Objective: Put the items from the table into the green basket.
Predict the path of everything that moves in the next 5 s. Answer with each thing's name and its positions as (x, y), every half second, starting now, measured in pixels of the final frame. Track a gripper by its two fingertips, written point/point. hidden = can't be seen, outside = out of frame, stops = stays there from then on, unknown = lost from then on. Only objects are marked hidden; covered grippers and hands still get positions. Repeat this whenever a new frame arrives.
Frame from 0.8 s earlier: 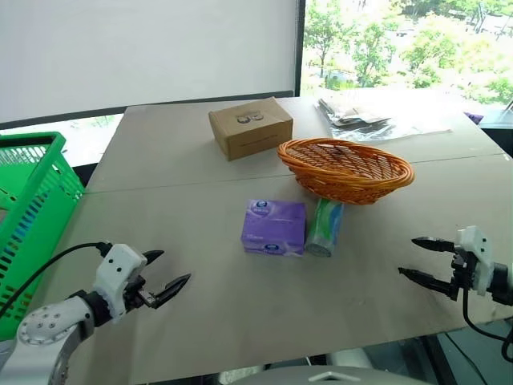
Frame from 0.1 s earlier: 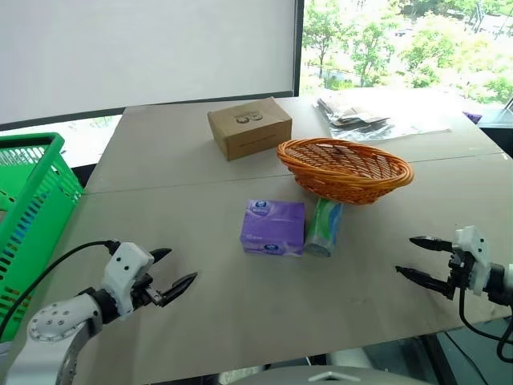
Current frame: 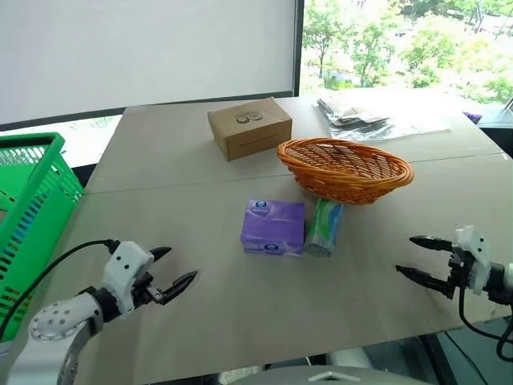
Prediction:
orange wicker basket: (345, 169) (335, 168) (344, 153) (353, 138) (418, 128) (458, 139) (449, 141) (444, 141) (453, 148) (466, 156) (467, 159)
purple tissue pack: (273, 228) (265, 229) (273, 228) (280, 228) (273, 228) (285, 227) (281, 227) (278, 227) (178, 222) (52, 216) (5, 229)
green and blue cylindrical roll: (325, 224) (317, 224) (324, 223) (331, 223) (324, 222) (335, 224) (329, 223) (327, 223) (334, 226) (343, 230) (345, 231)
left gripper: (172, 248)/(198, 271) (169, 198)/(188, 229) (187, 199)/(207, 232) (205, 200)/(226, 235) (223, 184)/(242, 218) (230, 197)/(252, 225) (240, 214)/(266, 221) (249, 220)/(264, 220) outside outside outside
right gripper: (409, 238)/(395, 267) (418, 130)/(406, 168) (394, 138)/(385, 168) (370, 145)/(364, 169) (418, 133)/(412, 150) (382, 176)/(375, 206) (374, 205)/(363, 243) (370, 205)/(361, 244) (334, 189)/(326, 231) (290, 171)/(283, 217) (295, 173)/(287, 217)

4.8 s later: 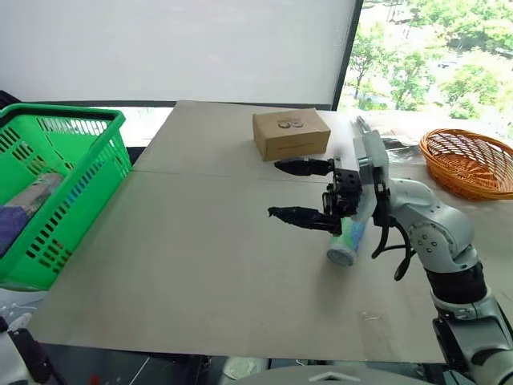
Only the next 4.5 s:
orange wicker basket: (475, 164) (457, 153) (439, 142) (411, 133) (400, 133) (400, 127) (438, 131) (476, 151) (471, 156) (459, 152)
purple tissue pack: (5, 229) hidden hidden hidden hidden hidden hidden (6, 223) (15, 221) (10, 234)
green and blue cylindrical roll: (350, 233) (338, 228) (326, 224) (312, 222) (306, 219) (253, 195) (128, 145) hidden (40, 205) (35, 215)
left gripper: outside outside (300, 192)/(325, 203) (304, 208)/(327, 219) (299, 207)/(316, 215) (243, 188)/(264, 192) (112, 148)/(144, 149) outside (44, 158)/(81, 158) (188, 231)/(217, 245)
right gripper: (274, 164)/(269, 211) (327, 186)/(315, 227) (379, 209)/(361, 243) (398, 222)/(375, 253) (399, 225)/(376, 257) (380, 192)/(360, 226) (347, 145)/(334, 183) (323, 128)/(318, 169) (333, 161)/(322, 197) (364, 220)/(345, 243)

